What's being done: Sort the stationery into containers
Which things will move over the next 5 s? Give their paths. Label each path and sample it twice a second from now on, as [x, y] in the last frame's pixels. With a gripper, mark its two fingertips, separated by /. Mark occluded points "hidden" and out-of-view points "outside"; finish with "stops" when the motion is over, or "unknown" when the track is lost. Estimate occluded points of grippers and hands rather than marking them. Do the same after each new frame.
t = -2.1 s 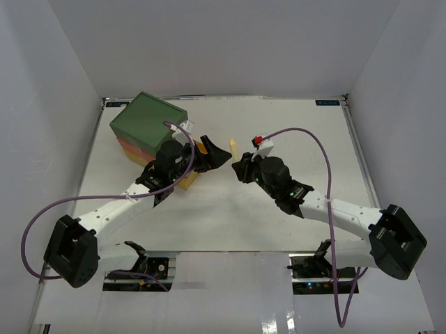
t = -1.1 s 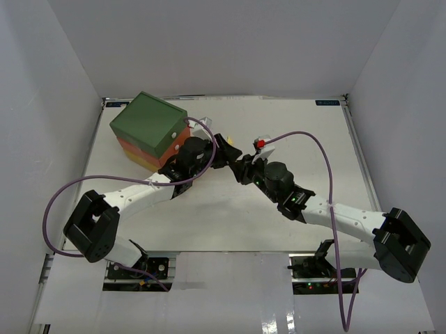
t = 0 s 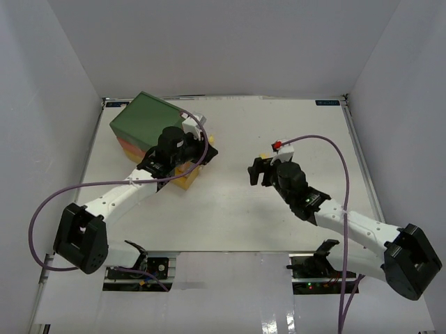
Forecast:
yellow highlighter: [210, 148] [206, 154] [202, 154] stops
yellow highlighter cap: [264, 157] hidden [260, 159] hidden hidden [245, 177] [246, 177] [247, 176] [247, 176] hidden hidden
robot's left gripper: [215, 150]/[218, 152] [207, 161]/[210, 163] [203, 159]/[206, 161] stops
robot's right gripper: [250, 167]/[269, 163] [256, 151]/[274, 149] [254, 163]/[270, 159] [250, 164]/[263, 157] [237, 184]/[246, 172] [243, 185]/[253, 173] [253, 175]/[265, 166] [254, 171]/[266, 164] [246, 170]/[256, 159] [241, 182]/[248, 171] [241, 180]/[246, 172]

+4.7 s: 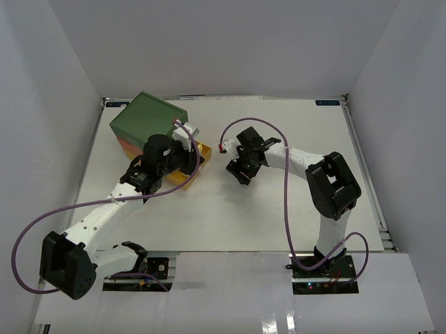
yellow highlighter: [200, 153] [200, 153] [200, 154] [205, 150] [207, 147] [206, 148] [206, 148] hidden hidden hidden hidden
yellow highlighter cap: hidden hidden hidden [233, 115] [219, 122] [207, 128] [205, 130] [205, 132] [206, 132] [209, 130] [214, 126]
robot's left gripper: [201, 157]/[204, 159] [201, 157]/[204, 159] [202, 157]/[205, 159] [211, 153]/[214, 155] [213, 152]/[216, 154] [211, 154]/[214, 156] [211, 154]/[214, 156] [211, 152]/[214, 154] [212, 151]/[214, 153] [214, 147]/[217, 149] [219, 142]/[222, 144]
robot's right gripper: [241, 182]/[247, 171] [242, 180]/[246, 173] [245, 175]/[249, 170] [236, 124]/[242, 122] [213, 123]/[219, 121] [201, 130]/[207, 128] [200, 131]/[207, 129] [199, 133]/[206, 131] [201, 135]/[207, 133] [203, 133]/[210, 132] [209, 129]/[215, 128]

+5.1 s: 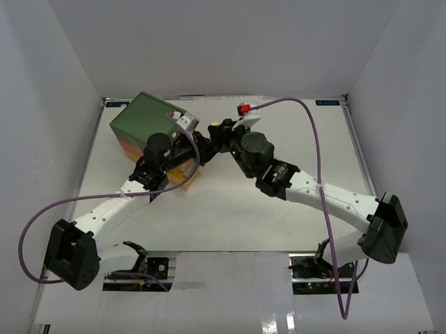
yellow highlighter: hidden hidden hidden hidden hidden [213, 158] hidden hidden [196, 162] stops
yellow highlighter cap: [215, 126] [217, 127] [221, 127] [217, 137] hidden [214, 150] hidden hidden hidden [201, 155] [201, 155]
robot's left gripper: [219, 142]/[222, 144] [220, 143]/[223, 145] [223, 143]/[226, 145] [223, 151]/[225, 153] [219, 164]/[222, 165] [221, 165]/[223, 166] [203, 153]/[207, 155] [189, 155]/[197, 158] [193, 133]/[211, 140] [161, 109]/[184, 111] [204, 128]/[222, 135]
robot's right gripper: [209, 129]/[215, 128] [211, 131]/[217, 130] [214, 131]/[220, 130] [214, 137]/[220, 136] [207, 150]/[218, 148] [206, 129]/[227, 125] [263, 125]/[286, 126] [272, 150]/[295, 150] [259, 161]/[280, 154] [232, 179]/[247, 165] [233, 175]/[250, 161]

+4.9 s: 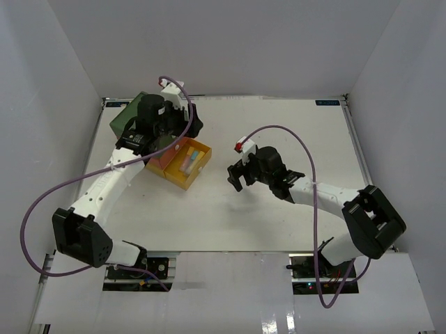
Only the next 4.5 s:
yellow drawer: [182, 161] [182, 161] [178, 160] [172, 156] [165, 153] stops
robot's left gripper: [184, 120]/[204, 124] [215, 164]/[232, 169] [204, 164]/[222, 169] [193, 158]/[212, 165] [186, 154]/[205, 161] [184, 153]/[203, 160] [201, 153]/[220, 162] [173, 121]/[200, 127] [116, 167]/[143, 164] [120, 178]/[145, 173]
robot's right gripper: [228, 178]/[244, 164] [252, 173]/[273, 162] [260, 177]/[281, 168] [260, 177]/[281, 169] [259, 178]/[280, 170] [259, 178]/[280, 170] [265, 172]/[286, 165] [305, 146]/[333, 145] [328, 156]/[360, 156] [322, 160]/[352, 160]

